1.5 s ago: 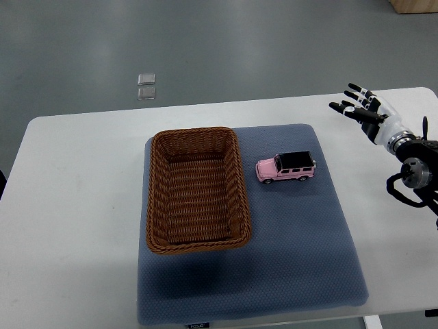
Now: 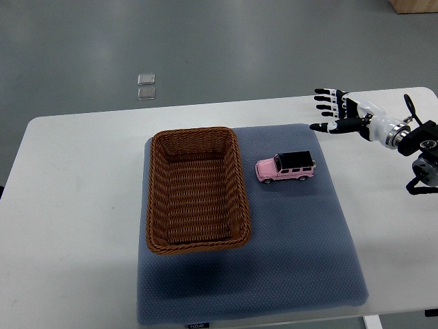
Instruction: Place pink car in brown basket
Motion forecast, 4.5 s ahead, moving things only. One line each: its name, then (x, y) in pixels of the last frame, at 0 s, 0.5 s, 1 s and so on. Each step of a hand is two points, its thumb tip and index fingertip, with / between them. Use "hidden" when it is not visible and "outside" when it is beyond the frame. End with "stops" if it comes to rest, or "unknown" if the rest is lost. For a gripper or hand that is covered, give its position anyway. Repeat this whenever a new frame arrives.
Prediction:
pink toy car with black roof: (285, 167) (285, 167) (285, 167) (285, 167) (285, 169) (295, 148) (265, 127) (214, 159) (206, 179) (198, 190)
white and black robot hand: (311, 127)/(322, 114) (307, 152)/(288, 113) (302, 180)/(274, 143) (307, 175)/(280, 149) (306, 175)/(282, 154) (318, 151)/(295, 133) (289, 129)/(264, 109) (228, 157)/(205, 137) (215, 184)/(183, 158) (219, 171)/(182, 132)

